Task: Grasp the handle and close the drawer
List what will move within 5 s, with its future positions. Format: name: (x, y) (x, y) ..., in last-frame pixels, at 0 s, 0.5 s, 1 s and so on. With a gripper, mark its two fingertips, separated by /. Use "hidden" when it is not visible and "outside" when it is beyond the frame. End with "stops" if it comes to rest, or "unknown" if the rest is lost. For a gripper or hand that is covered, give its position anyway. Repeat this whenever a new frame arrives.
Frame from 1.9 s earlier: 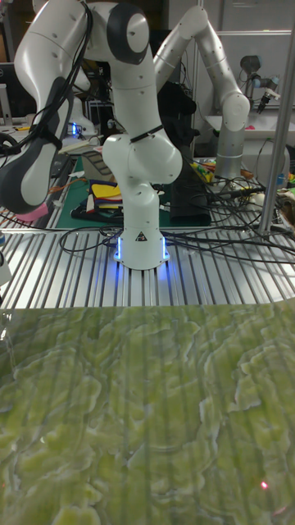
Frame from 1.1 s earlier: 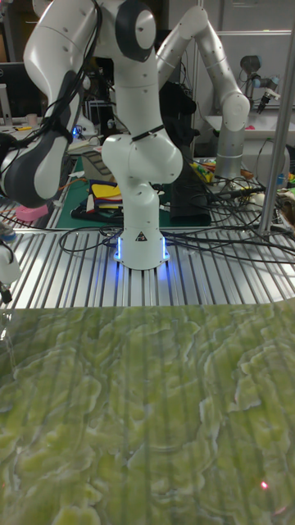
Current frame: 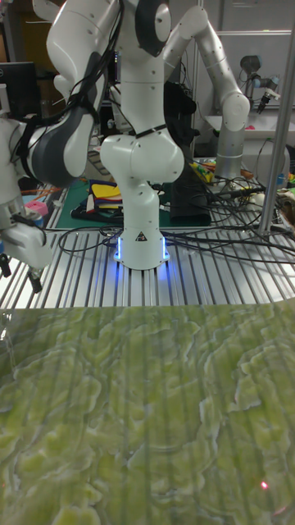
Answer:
robot gripper: (8, 275)/(38, 291) (18, 285)/(52, 297) (19, 285)/(54, 297) (20, 285)/(56, 297) (19, 286)/(57, 296) (17, 288)/(58, 294) (15, 289)/(59, 293) (37, 285)/(80, 291) (59, 281)/(101, 288) (51, 284)/(88, 289) (44, 286)/(75, 290)

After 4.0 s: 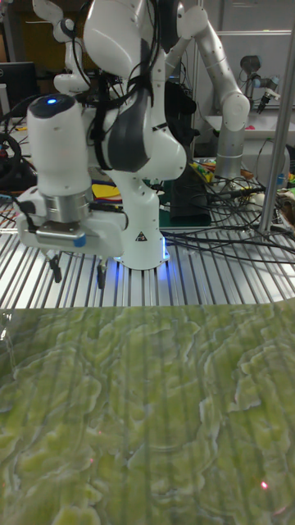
robot gripper: (59, 281)/(101, 288) (51, 284)/(88, 289) (44, 286)/(75, 290) (37, 288)/(61, 292) (30, 290)/(48, 293) (23, 292)/(34, 294) (16, 294)/(21, 295) (33, 293)/(38, 294) (54, 292)/(59, 292) (55, 290)/(59, 292) (57, 291)/(62, 292)

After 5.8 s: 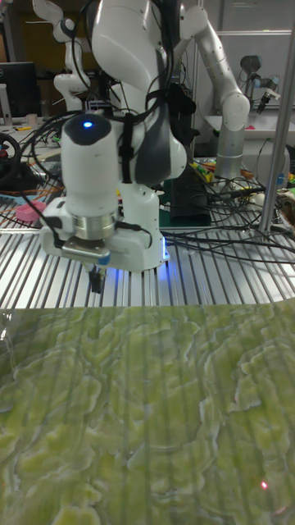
robot gripper: (94, 292)/(99, 292) (118, 284)/(123, 285) (142, 276)/(147, 277) (164, 272)/(169, 272) (164, 277)/(169, 277) (157, 281)/(162, 281) (151, 283)/(156, 283) (149, 283)/(154, 283) (148, 285)/(153, 285) (146, 290)/(152, 290) (145, 295)/(151, 296)

